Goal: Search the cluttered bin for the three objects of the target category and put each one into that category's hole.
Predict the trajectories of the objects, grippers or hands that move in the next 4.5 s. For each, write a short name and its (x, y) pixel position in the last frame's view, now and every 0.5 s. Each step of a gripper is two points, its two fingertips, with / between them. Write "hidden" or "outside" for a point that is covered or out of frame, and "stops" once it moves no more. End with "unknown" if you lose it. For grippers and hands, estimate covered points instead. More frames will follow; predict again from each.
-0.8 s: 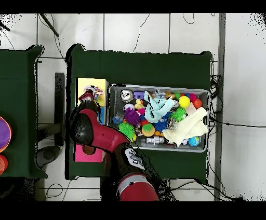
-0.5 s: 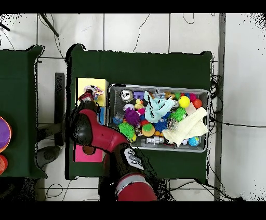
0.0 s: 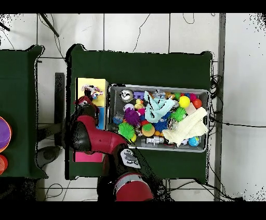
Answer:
gripper: (92, 94)/(92, 94) (94, 93)/(94, 93) (97, 90)/(97, 90) (100, 90)/(100, 90) (101, 91)/(101, 91) (100, 91)/(100, 91) (95, 88)/(99, 90) (93, 88)/(99, 91) stops

